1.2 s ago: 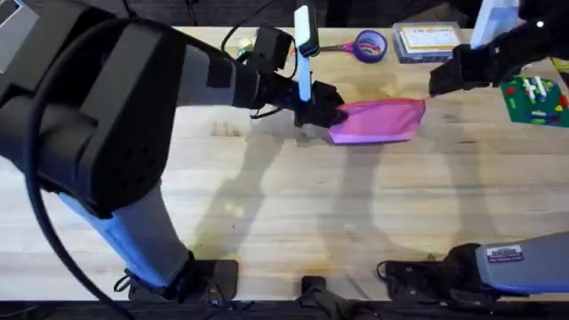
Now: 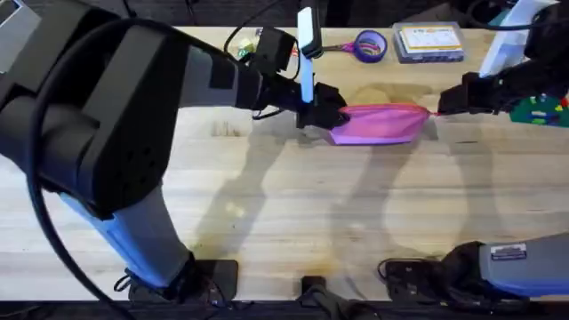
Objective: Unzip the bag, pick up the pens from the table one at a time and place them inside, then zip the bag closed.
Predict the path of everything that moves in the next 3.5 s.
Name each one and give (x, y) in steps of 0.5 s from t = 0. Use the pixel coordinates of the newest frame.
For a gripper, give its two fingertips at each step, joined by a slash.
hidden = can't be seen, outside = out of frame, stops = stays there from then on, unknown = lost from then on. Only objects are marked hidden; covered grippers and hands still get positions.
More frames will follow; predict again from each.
robot's left gripper: (351, 115)/(351, 115) (351, 115)/(351, 115) (347, 113)/(347, 113) (344, 97)/(349, 130) (328, 66)/(341, 105) (275, 66)/(307, 105) (259, 70)/(299, 103) (258, 70)/(299, 102)
robot's right gripper: (444, 109)/(444, 109) (449, 107)/(450, 107) (453, 87)/(498, 91) (479, 72)/(534, 76) (466, 91)/(525, 85) (463, 110)/(523, 100) (459, 118)/(516, 110) (458, 121)/(514, 113)

